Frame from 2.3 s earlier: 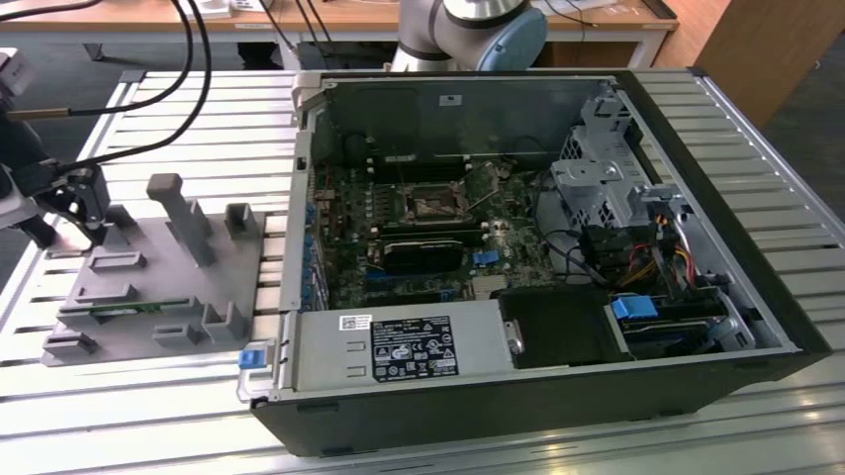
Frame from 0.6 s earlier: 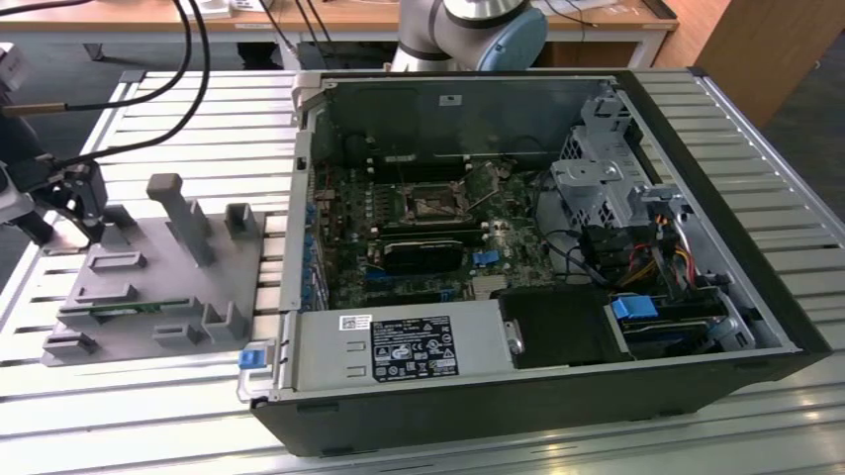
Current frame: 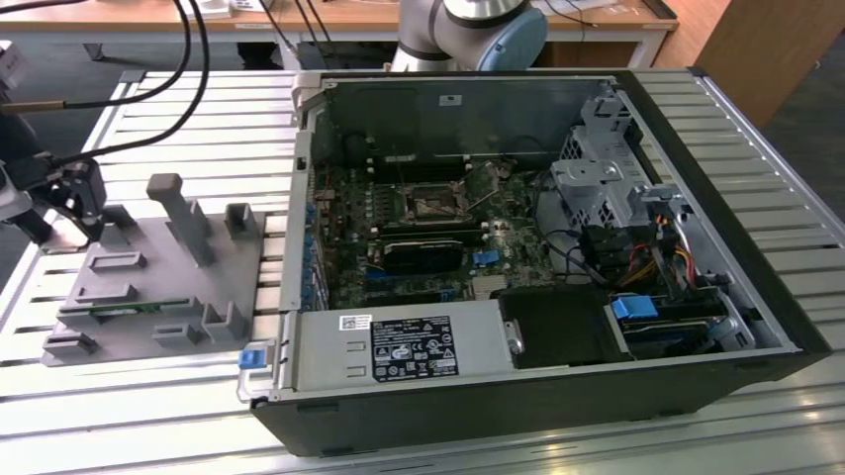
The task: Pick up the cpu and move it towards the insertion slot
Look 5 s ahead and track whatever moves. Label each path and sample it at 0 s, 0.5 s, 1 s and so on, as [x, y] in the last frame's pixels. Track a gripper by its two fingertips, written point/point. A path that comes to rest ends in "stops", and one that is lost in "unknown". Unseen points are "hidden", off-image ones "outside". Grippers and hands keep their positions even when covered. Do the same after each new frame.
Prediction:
gripper: [92, 234]/[47, 236] [91, 233]/[46, 235] [90, 232]/[45, 234] [89, 231]/[44, 233] [88, 230]/[42, 232] [87, 228]/[42, 231] [86, 227]/[40, 229] [85, 226]/[39, 228] stops

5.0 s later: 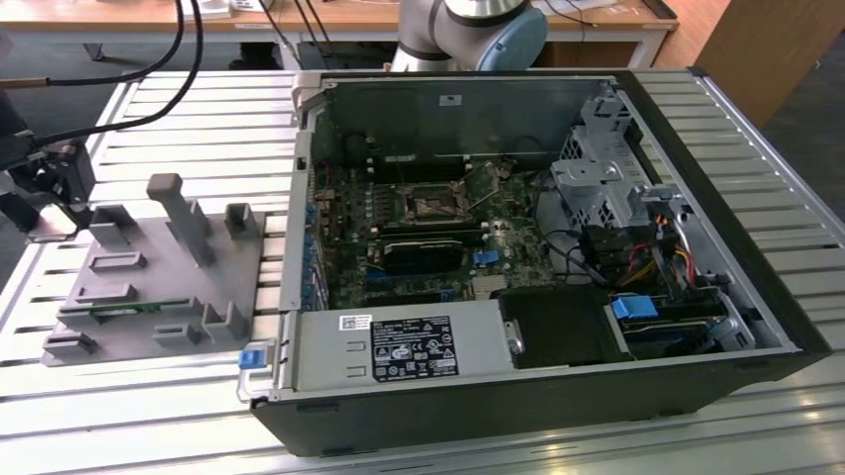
silver square CPU: [54, 226] [52, 224] [50, 221] [46, 218] [41, 212] [34, 206] [28, 199] [22, 194] [16, 188] [11, 182] [8, 174]
gripper: [82, 222]/[35, 224] [80, 220]/[33, 222] [78, 218]/[31, 220] [75, 215]/[27, 217] [71, 210]/[22, 212] [65, 203]/[15, 205] [60, 198]/[10, 200] [55, 193]/[4, 194] [50, 187]/outside [45, 180]/outside [38, 172]/outside

